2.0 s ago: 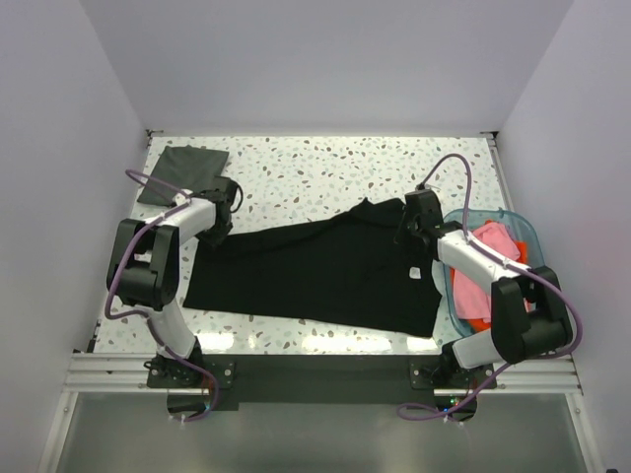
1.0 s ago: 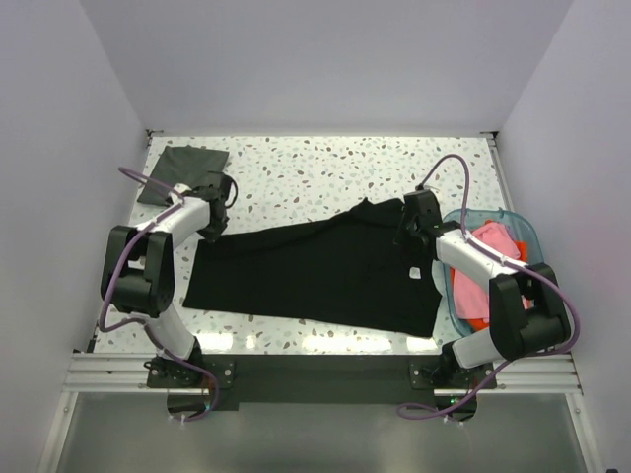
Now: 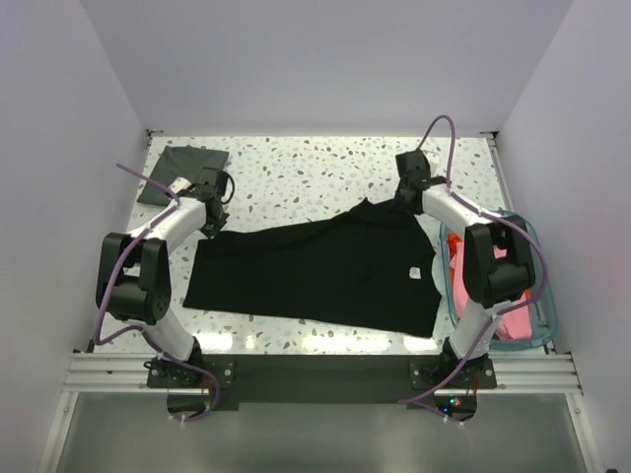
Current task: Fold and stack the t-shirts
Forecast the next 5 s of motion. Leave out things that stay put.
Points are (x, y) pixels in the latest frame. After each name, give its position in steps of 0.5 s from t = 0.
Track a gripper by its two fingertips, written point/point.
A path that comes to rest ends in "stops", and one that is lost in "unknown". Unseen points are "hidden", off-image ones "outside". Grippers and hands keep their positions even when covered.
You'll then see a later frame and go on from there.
black t-shirt: (327, 270) (326, 269) (324, 268) (318, 256) (319, 248) (320, 249) (321, 258) (321, 265) stops
robot's left gripper: (214, 230)/(214, 230) (215, 227)/(215, 227) (213, 216)/(213, 216) (215, 184)/(215, 184) (220, 175)/(220, 175) (222, 182)/(222, 182) (212, 198)/(212, 198) (207, 218)/(207, 218) (201, 247)/(211, 236) (217, 238)/(227, 230) (236, 240)/(245, 233)
robot's right gripper: (401, 205)/(410, 208) (400, 217)/(412, 220) (406, 215)/(406, 215) (411, 169)/(411, 169) (414, 156)/(414, 156) (423, 181)/(423, 181) (415, 215)/(415, 215) (420, 239)/(420, 239) (407, 262)/(424, 268) (380, 243)/(396, 244) (365, 245)/(376, 245)

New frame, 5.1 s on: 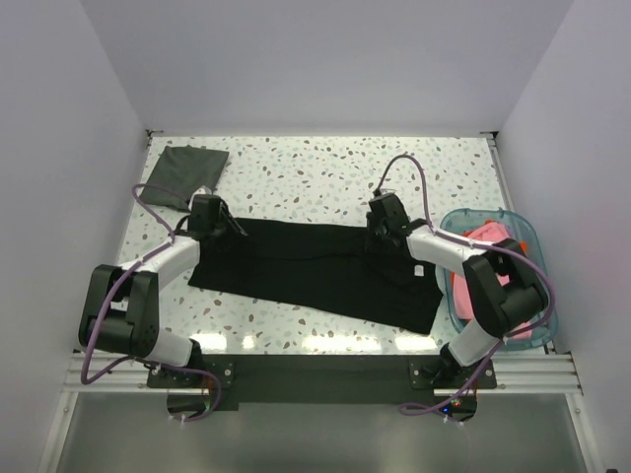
robot's left gripper: (236, 240)/(245, 233) (237, 240)/(245, 233) (237, 240)/(246, 234) (247, 241)/(257, 235) (247, 221)/(257, 214) (236, 219)/(245, 213) (236, 209)/(240, 207) (191, 206)/(201, 198) (203, 224)/(213, 217) (210, 225)/(215, 221) (214, 217)/(214, 217)
robot's right gripper: (366, 246)/(372, 246) (370, 240)/(370, 240) (351, 267)/(351, 267) (374, 264)/(395, 265) (409, 250)/(430, 257) (409, 246)/(413, 248) (420, 247)/(420, 247) stops

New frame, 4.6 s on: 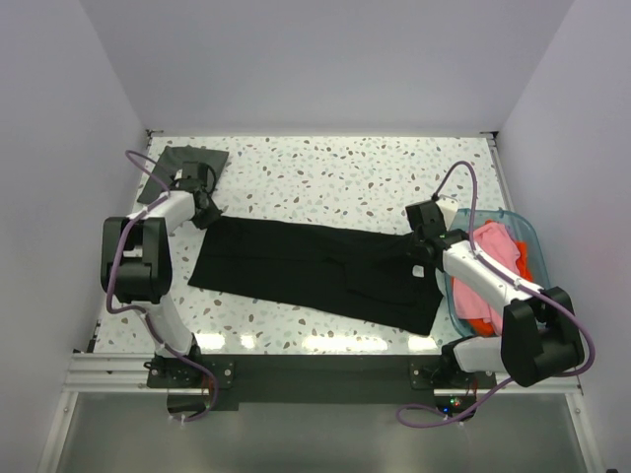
robot's left gripper: (211, 224)/(215, 222) (214, 215)/(214, 215) (204, 220)/(217, 212) (207, 224)/(215, 220) (213, 218)/(213, 218) (202, 220)/(215, 213) (205, 217)/(214, 213) (207, 221)/(215, 217) (212, 219)/(212, 219) (214, 214)/(214, 214) (213, 206)/(213, 206)

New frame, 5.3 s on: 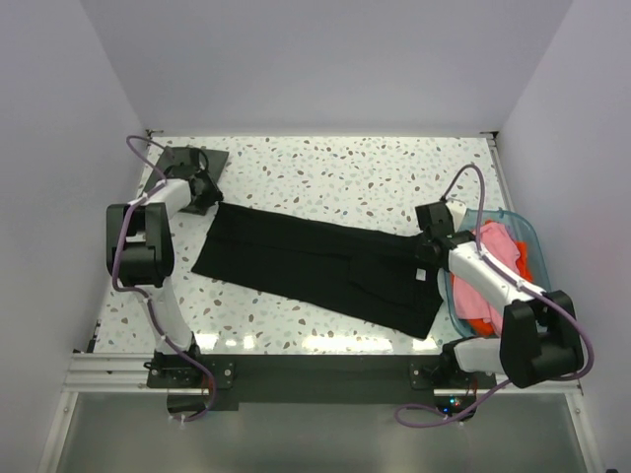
black t-shirt: (324, 266) (324, 266) (324, 267) (322, 261) (320, 255) (325, 251) (335, 255) stops
robot's left gripper: (214, 202)/(222, 198) (206, 192)/(219, 184) (246, 243)/(251, 242) (261, 273)/(267, 270) (298, 250)/(310, 248) (283, 260)/(288, 261) (298, 286)/(303, 286) (302, 290)/(313, 290) (296, 270)/(306, 270) stops
robot's right gripper: (428, 253)/(429, 254) (413, 241)/(436, 249) (386, 259)/(407, 264) (348, 204)/(370, 205) (344, 184)/(373, 181) (373, 201)/(388, 203) (368, 183)/(386, 184) (370, 180)/(394, 182) (370, 168)/(385, 171) (367, 173)/(378, 175) (372, 172)/(372, 172)

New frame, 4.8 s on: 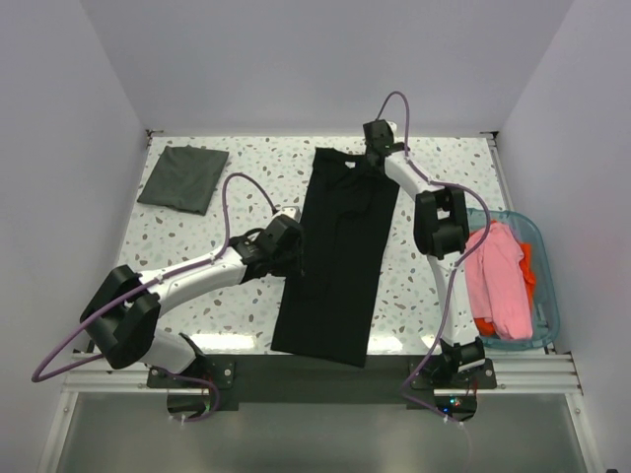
robot's left gripper: (293, 269)/(304, 269) (293, 269)/(304, 269) (293, 270)/(304, 271) (297, 273)/(307, 273) (304, 277)/(314, 279) (303, 280)/(314, 281) (303, 280)/(314, 281) (303, 280)/(313, 281) (302, 280)/(312, 282) (296, 282)/(307, 284) (272, 306)/(288, 309)
robot's right gripper: (369, 172)/(375, 173) (374, 168)/(374, 169) (384, 155)/(384, 155) (380, 167)/(396, 171) (373, 197)/(384, 199) (371, 194)/(383, 197) (360, 197)/(372, 200) (366, 200)/(366, 200) (373, 190)/(373, 190) (371, 216)/(389, 220) (359, 297)/(377, 297)

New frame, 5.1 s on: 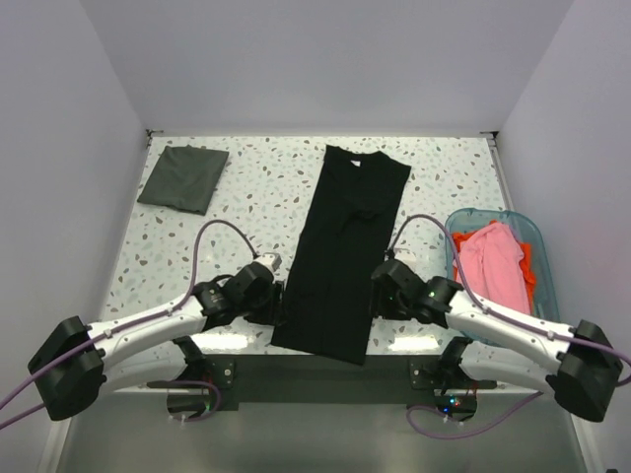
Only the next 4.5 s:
black t-shirt: (342, 254) (342, 254) (343, 255) (348, 259) (352, 255) (356, 229) (357, 220) stops
robot's left gripper: (271, 315)/(286, 318) (271, 328)/(284, 330) (278, 334)/(279, 334) (279, 342)/(279, 342) (294, 329)/(294, 329) (313, 258)/(313, 258) (318, 220)/(318, 220) (311, 206)/(326, 203) (323, 215)/(323, 215) (331, 213)/(331, 213)
robot's right gripper: (367, 311)/(385, 312) (359, 349)/(376, 349) (349, 351)/(360, 353) (374, 358)/(374, 358) (380, 347)/(380, 347) (386, 266)/(386, 266) (387, 241)/(387, 241) (382, 224)/(405, 232) (360, 232)/(371, 233) (368, 224)/(376, 225)

